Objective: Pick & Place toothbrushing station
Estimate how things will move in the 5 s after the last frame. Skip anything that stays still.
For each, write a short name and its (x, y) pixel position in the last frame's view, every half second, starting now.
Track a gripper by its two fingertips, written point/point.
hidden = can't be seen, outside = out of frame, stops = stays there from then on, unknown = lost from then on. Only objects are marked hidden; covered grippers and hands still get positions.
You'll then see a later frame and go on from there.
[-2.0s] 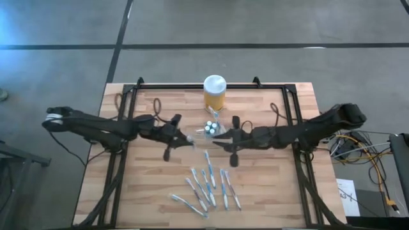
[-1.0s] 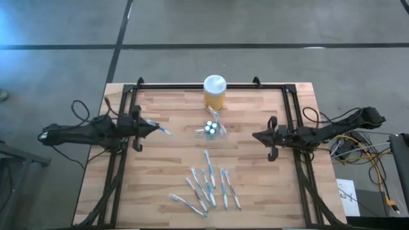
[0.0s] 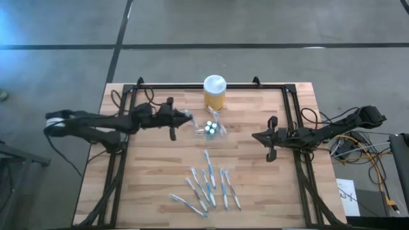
robot's left gripper: (191, 114)/(192, 115) (199, 117)/(200, 117) (202, 120)/(202, 121) (200, 118)/(201, 121) (195, 117)/(197, 123) (179, 116)/(181, 124) (166, 124)/(166, 133) (164, 132)/(163, 133) stops
robot's right gripper: (252, 135)/(252, 135) (251, 135)/(251, 135) (251, 135)/(251, 135) (251, 135)/(251, 135) (251, 135)/(251, 135) (251, 135)/(251, 135) (251, 135)/(251, 135) (251, 136)/(251, 136) (246, 144)/(246, 144) (235, 166)/(235, 166) (232, 196)/(232, 192)

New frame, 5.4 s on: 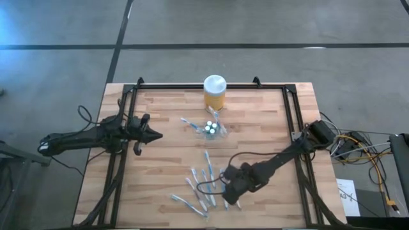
pink and white toothbrush: (233, 190) (233, 190) (233, 189) (238, 187) (229, 171) (207, 153) (202, 141) (198, 134) (196, 132) (194, 131) (192, 131)
robot's left gripper: (164, 136)/(163, 137) (163, 138)/(163, 138) (163, 138)/(163, 138) (163, 138)/(163, 138) (162, 137)/(162, 137) (163, 137)/(163, 139) (178, 131)/(177, 138) (194, 130)/(192, 142) (196, 127)/(194, 140) (197, 124)/(195, 137) (196, 128)/(195, 134)
robot's right gripper: (227, 189)/(233, 181) (227, 191)/(233, 184) (232, 189)/(236, 183) (233, 185)/(234, 184) (225, 170)/(225, 170) (204, 150)/(204, 150) (202, 133)/(202, 133) (195, 133)/(195, 133) (194, 130)/(194, 130) stops

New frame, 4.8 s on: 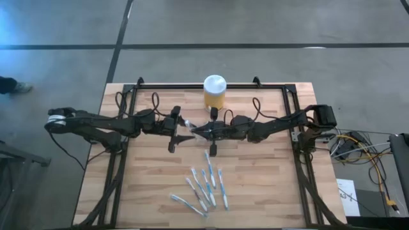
pink and white toothbrush: (193, 131) (191, 132) (188, 130) (161, 125) (160, 126) (160, 126) (173, 124) (189, 123) (196, 123) stops
robot's left gripper: (196, 125)/(195, 135) (195, 132)/(195, 133) (191, 131)/(191, 132) (166, 125)/(166, 126) (161, 125)/(161, 126) (164, 126)/(164, 127) (179, 128)/(179, 129) (195, 118)/(196, 119) (202, 121)/(202, 122) (201, 122)/(202, 123) (202, 123)/(203, 126)
robot's right gripper: (192, 130)/(192, 130) (192, 131)/(192, 131) (198, 131)/(198, 126) (230, 130)/(230, 127) (257, 128)/(257, 128) (258, 130)/(258, 130) stops

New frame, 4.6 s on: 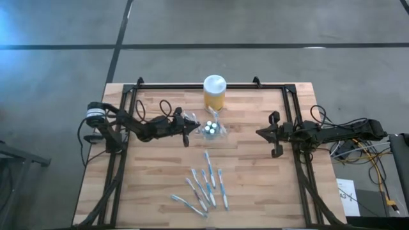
robot's left gripper: (201, 122)/(202, 123) (202, 123)/(203, 126) (201, 122)/(202, 129) (189, 113)/(190, 120) (162, 112)/(163, 116) (160, 129)/(160, 130) (160, 135)/(160, 135) (160, 137)/(159, 137) stops
robot's right gripper: (256, 132)/(256, 132) (256, 132)/(256, 132) (256, 132)/(256, 132) (256, 132)/(256, 132) (255, 133)/(255, 132) (255, 132)/(255, 132) (251, 133)/(251, 133) (240, 145)/(240, 145) (226, 160)/(226, 159) (221, 180)/(226, 173) (219, 185)/(226, 176)

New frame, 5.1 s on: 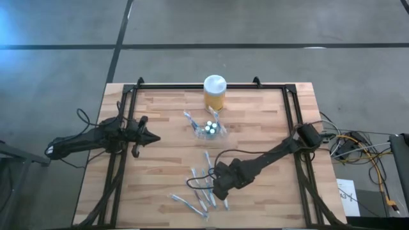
blue and white toothbrush: (223, 189) (224, 186) (230, 180) (238, 169) (247, 157) (256, 145) (258, 143) (256, 144) (251, 146) (241, 145) (232, 135)
robot's right gripper: (219, 184)/(225, 175) (221, 178)/(227, 171) (225, 177)/(226, 175) (222, 171)/(222, 170) (246, 147)/(246, 147) (255, 143)/(255, 143) (258, 144)/(258, 144) (258, 143)/(258, 143) (253, 144)/(253, 144) (238, 149)/(238, 149) (230, 134)/(231, 134)

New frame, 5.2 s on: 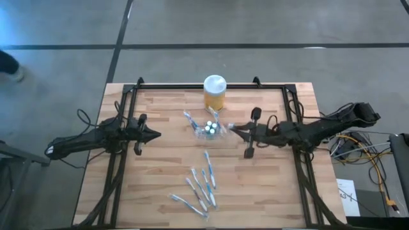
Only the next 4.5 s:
blue and white toothbrush: (230, 129) (225, 123) (221, 121) stops
robot's right gripper: (229, 128)/(229, 128) (224, 118)/(224, 118) (220, 119)/(220, 119) (219, 122)/(219, 122) (218, 123)/(220, 120) (220, 132)/(223, 125) (218, 157)/(221, 151) (215, 164)/(215, 160) (246, 147)/(246, 147) (258, 140)/(258, 140)

